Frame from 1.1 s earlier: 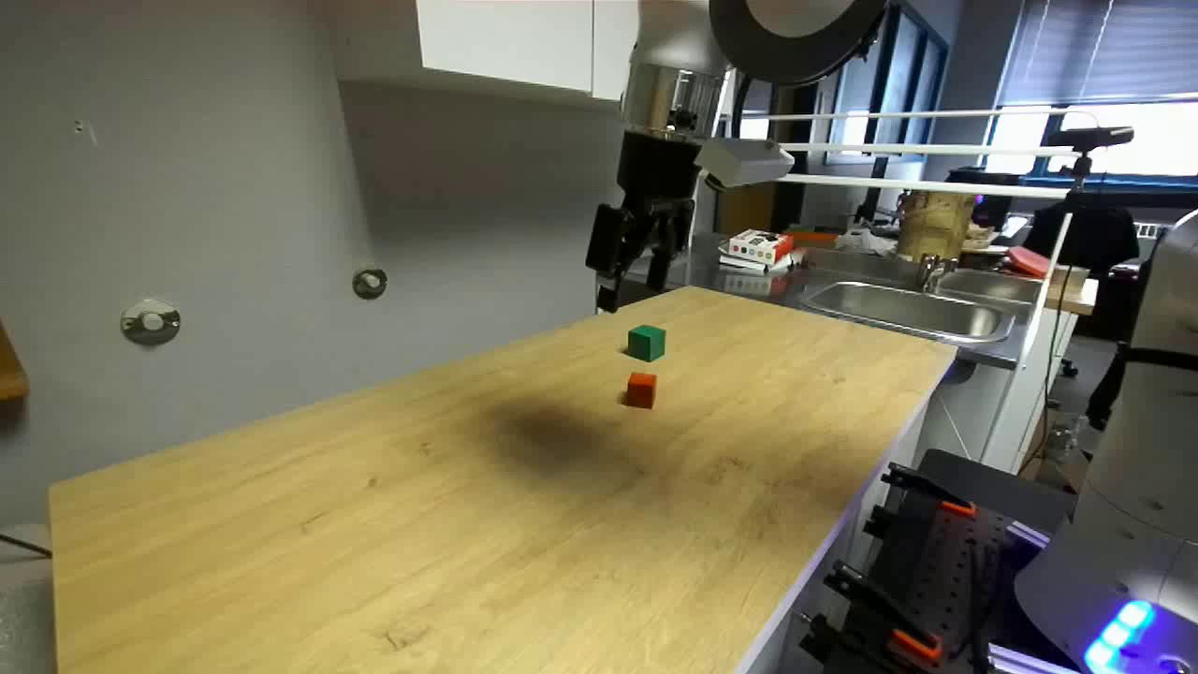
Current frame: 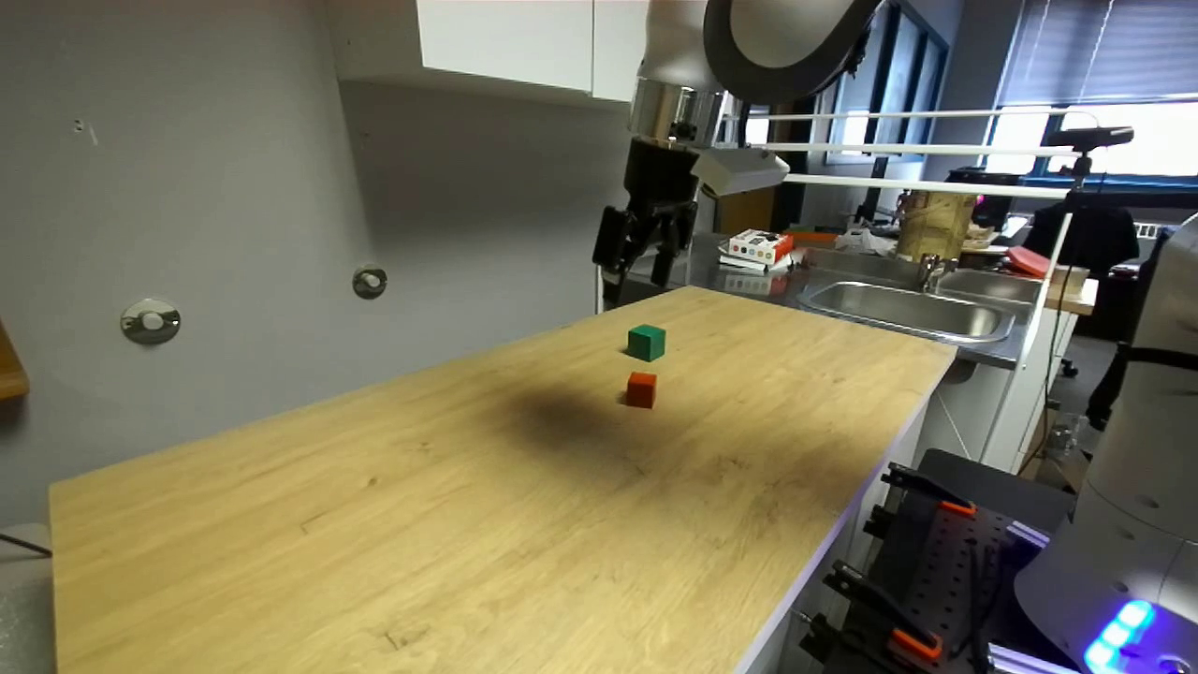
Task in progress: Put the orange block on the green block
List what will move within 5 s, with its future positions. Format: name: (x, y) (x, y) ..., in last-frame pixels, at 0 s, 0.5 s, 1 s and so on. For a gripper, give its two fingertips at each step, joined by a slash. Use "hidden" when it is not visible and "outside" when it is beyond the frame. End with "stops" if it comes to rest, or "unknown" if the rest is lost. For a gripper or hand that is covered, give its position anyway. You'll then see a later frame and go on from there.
orange block: (640, 389) (640, 389) (640, 389) (640, 389) (639, 389) (635, 381) (627, 347) (628, 320) (634, 305) (639, 310) (643, 315)
gripper: (656, 281)/(615, 297) (672, 300)/(628, 310) (676, 339)/(630, 346) (681, 370)/(635, 378) (671, 381)/(627, 390) (654, 386)/(625, 392) (643, 355)/(615, 360) (642, 314)/(614, 315) (654, 312)/(627, 313) (665, 316)/(638, 317) (663, 319)/(636, 321)

